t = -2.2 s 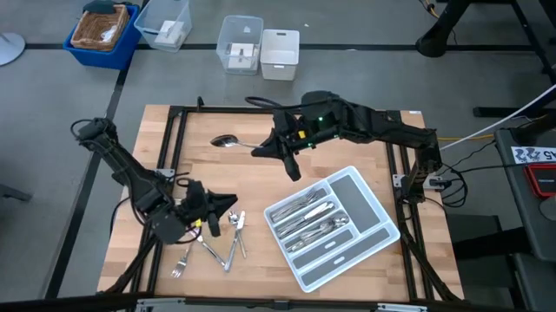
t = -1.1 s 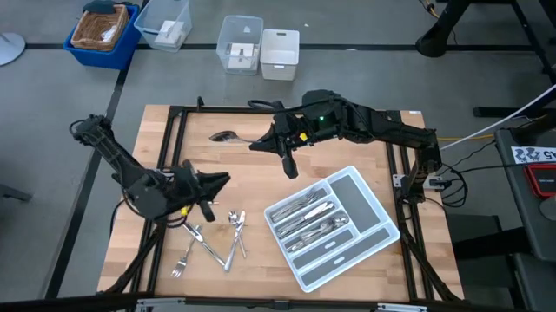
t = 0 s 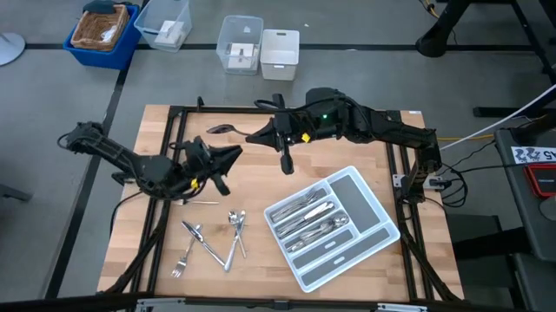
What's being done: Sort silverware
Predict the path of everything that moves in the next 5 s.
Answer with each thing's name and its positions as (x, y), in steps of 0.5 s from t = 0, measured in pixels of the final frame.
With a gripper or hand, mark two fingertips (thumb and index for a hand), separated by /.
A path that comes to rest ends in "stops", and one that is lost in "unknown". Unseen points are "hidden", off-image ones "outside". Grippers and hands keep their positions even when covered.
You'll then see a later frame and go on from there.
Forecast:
large silver spoon: (236, 133) (236, 132) (237, 132) (237, 133) (237, 133) (237, 133) (237, 135) (238, 137) (254, 153) (292, 192) (318, 209)
robot's left gripper: (240, 147)/(242, 150) (240, 140)/(241, 142) (236, 140)/(237, 143) (237, 129)/(240, 141) (242, 128)/(244, 141) (238, 127)/(240, 139) (238, 132)/(238, 133) (239, 133)/(239, 133) (250, 143)/(250, 143) (292, 184)/(292, 184) (318, 222)/(318, 222)
robot's right gripper: (247, 139)/(247, 139) (247, 138)/(247, 138) (248, 138)/(248, 138) (248, 139)/(248, 139) (248, 139)/(248, 139) (248, 139)/(248, 139) (248, 140)/(248, 140) (248, 140)/(248, 136) (280, 145)/(280, 135) (337, 154)/(336, 146) (340, 158)/(339, 149)

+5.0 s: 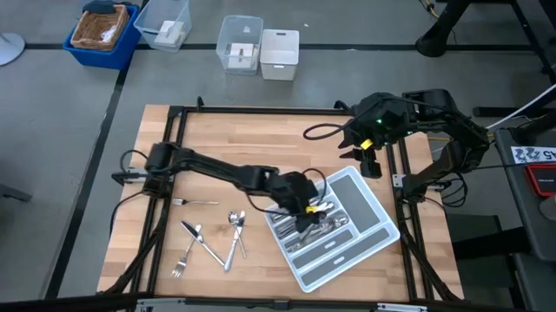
large silver spoon: (318, 209) (313, 225) (311, 233) stops
robot's left gripper: (318, 222)/(318, 222) (312, 234)/(312, 234) (316, 228)/(317, 232) (299, 233)/(301, 239) (236, 239)/(240, 244) (211, 256)/(217, 260) (227, 233)/(233, 233) (232, 228)/(237, 227) (236, 227)/(241, 226) (236, 230)/(241, 229) (236, 225)/(237, 225)
robot's right gripper: (340, 158)/(339, 149) (341, 160)/(339, 151) (341, 160)/(339, 151) (341, 160)/(339, 151) (341, 160)/(339, 151) (341, 160)/(339, 151) (341, 160)/(339, 151) (339, 160)/(338, 152) (340, 160)/(339, 151) (381, 155)/(380, 147) (377, 171)/(377, 164)

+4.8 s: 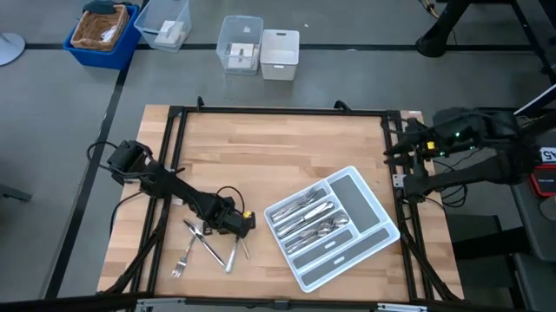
small silver spoon: (241, 236) (261, 224) (281, 213) (301, 202) (310, 225) (311, 236) stops
robot's left gripper: (235, 227)/(238, 227) (238, 226)/(238, 226) (245, 227)/(245, 227) (301, 203)/(301, 203) (309, 230)/(309, 230) (309, 236)/(309, 238) (297, 235)/(299, 240) (243, 245)/(247, 249) (231, 239)/(236, 243) (232, 236)/(236, 238) (233, 237)/(235, 238)
robot's right gripper: (383, 162)/(382, 154) (367, 181)/(366, 174) (359, 189)/(358, 182) (352, 191)/(351, 185) stops

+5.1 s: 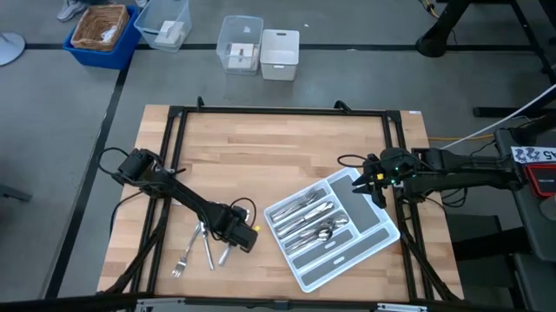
dark green cloth: (96, 1) (65, 7) (75, 16) (94, 24) (102, 28) stops

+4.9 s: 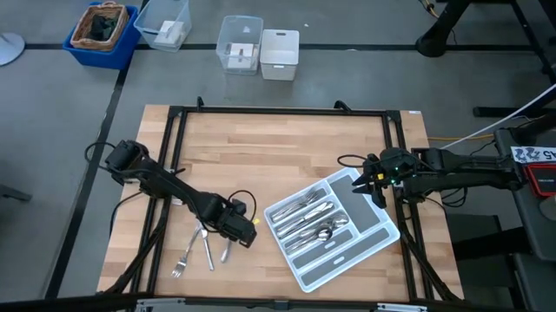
human hand: outside outside outside outside outside outside outside (36, 282)/(42, 290) (81, 182)/(91, 192) (139, 88)/(146, 100) (92, 7)/(99, 10)

